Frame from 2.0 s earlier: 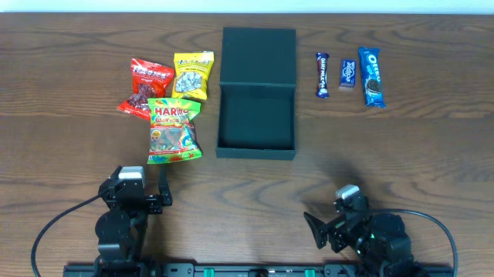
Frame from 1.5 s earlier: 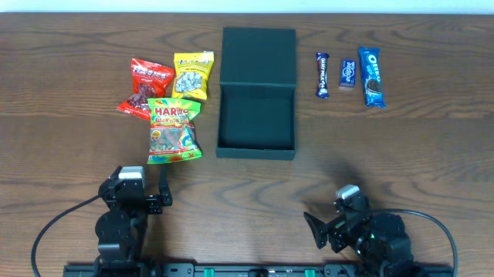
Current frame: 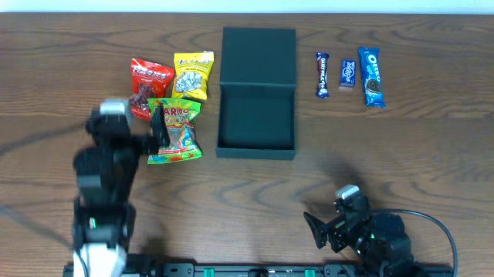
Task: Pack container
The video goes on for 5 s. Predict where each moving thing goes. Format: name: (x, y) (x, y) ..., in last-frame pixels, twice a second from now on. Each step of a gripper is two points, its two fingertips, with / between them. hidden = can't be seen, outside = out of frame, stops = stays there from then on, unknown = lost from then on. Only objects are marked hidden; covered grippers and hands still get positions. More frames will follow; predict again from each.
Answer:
green Haribo candy bag: (174, 131) (174, 131) (174, 131) (176, 131) (179, 133) (180, 136) (181, 138) (181, 138) (181, 138) (179, 138) (173, 128)
left gripper: (96, 109)/(160, 106) (116, 81)/(167, 81) (135, 101)/(178, 100) (145, 116)/(183, 114) (150, 117)/(179, 115) (151, 118)/(180, 117) (153, 120)/(181, 119) (158, 124)/(195, 126) (166, 128)/(192, 129) (174, 129)/(187, 129) (169, 119)/(182, 119)

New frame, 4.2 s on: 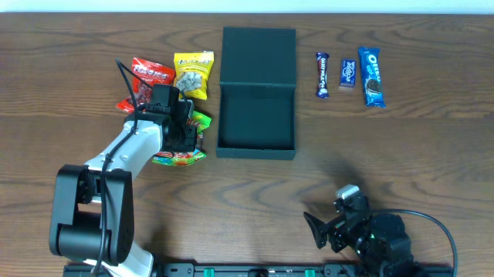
green Haribo candy bag: (181, 137) (177, 135) (182, 120) (226, 103) (243, 117) (250, 121) stops
left gripper: (171, 129)/(191, 130) (173, 126)/(185, 127) (177, 113)/(189, 114) (219, 102)/(230, 106) (243, 114)/(254, 119) (241, 112)/(257, 118) (225, 112)/(247, 120) (195, 104)/(222, 112) (170, 99)/(193, 102) (181, 110)/(198, 112) (194, 113)/(210, 114)
right gripper: (305, 213)/(340, 194) (305, 213)/(340, 194) (305, 213)/(340, 194) (305, 213)/(340, 194) (305, 213)/(340, 194) (305, 213)/(340, 194) (305, 213)/(340, 194) (299, 199)/(330, 180) (303, 188)/(328, 172) (315, 160)/(342, 154) (313, 111)/(349, 112)

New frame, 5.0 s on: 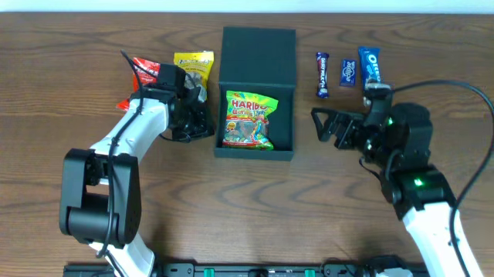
blue Oreo pack: (372, 77) (372, 77) (372, 77) (372, 77) (372, 77) (372, 77) (372, 77) (372, 77) (361, 70) (333, 56) (300, 58)
left gripper: (194, 113)/(210, 114) (189, 112)/(204, 113) (183, 111)/(198, 113) (176, 108)/(192, 110) (173, 102)/(190, 104) (173, 99)/(190, 100) (173, 96)/(190, 98) (173, 94)/(190, 96) (170, 91)/(188, 92) (161, 83)/(182, 84) (154, 77)/(177, 77)
right gripper: (313, 111)/(349, 112) (325, 102)/(360, 103) (336, 93)/(371, 94) (358, 74)/(389, 80) (368, 70)/(396, 76) (364, 77)/(391, 80) (362, 81)/(386, 83) (363, 82)/(383, 84) (354, 80)/(371, 81) (327, 73)/(344, 73) (296, 78)/(313, 75)

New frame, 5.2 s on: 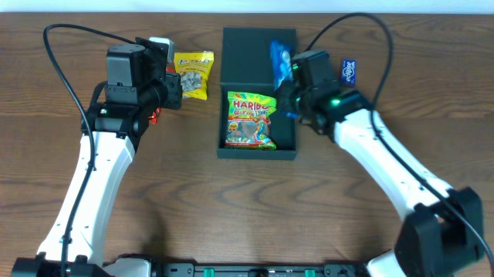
blue Oreo pack: (284, 79) (277, 110) (279, 118) (280, 121) stops
left gripper: (154, 77)/(177, 77) (154, 77)/(177, 77) (154, 77)/(177, 77) (154, 77)/(177, 77) (154, 77)/(177, 77) (154, 77)/(177, 77) (153, 74)/(178, 74) (154, 70)/(187, 70) (163, 76)/(200, 76) (170, 80)/(201, 81) (173, 79)/(198, 79)
right gripper: (281, 94)/(296, 91) (268, 116)/(285, 112) (267, 119)/(287, 116) (267, 116)/(291, 112) (264, 124)/(288, 119) (265, 127)/(289, 122) (290, 74)/(316, 72) (303, 59)/(328, 62) (304, 60)/(329, 63) (307, 60)/(330, 63) (309, 60)/(331, 64)

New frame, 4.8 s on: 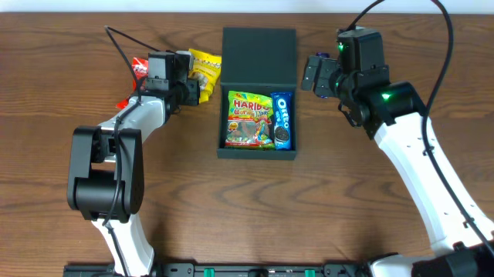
yellow Hacks candy bag: (198, 75) (199, 77) (199, 78) (199, 78) (197, 74) (200, 70) (234, 81) (266, 94) (259, 101) (255, 103) (253, 103)
left gripper: (174, 81)/(196, 82) (172, 75)/(202, 75) (172, 73)/(207, 74) (179, 77)/(207, 78) (186, 76)/(200, 77) (189, 72)/(200, 74) (217, 84)/(224, 90) (245, 97)/(249, 106) (241, 104)/(245, 113) (240, 105)/(244, 114) (235, 100)/(242, 117)

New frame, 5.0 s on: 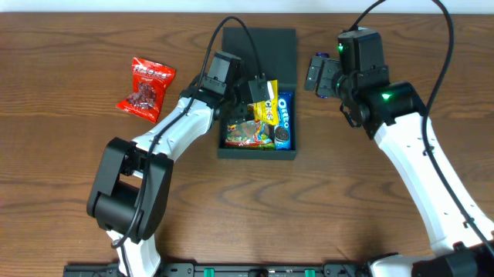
left gripper: (235, 100)/(242, 117) (230, 85)/(241, 99) (220, 91)/(229, 102) (237, 104)/(243, 112) (241, 105)/(247, 112) (240, 102)/(246, 109) (232, 89)/(239, 96) (200, 86)/(208, 91) (187, 90)/(195, 94) (198, 99)/(205, 102) (213, 109)/(221, 112)
right gripper: (311, 60)/(331, 64) (311, 60)/(331, 64) (311, 60)/(331, 64) (311, 60)/(331, 64) (311, 60)/(331, 64) (311, 60)/(331, 64) (311, 60)/(331, 64) (302, 72)/(323, 72) (297, 90)/(319, 86) (309, 90)/(332, 87) (309, 92)/(331, 88)

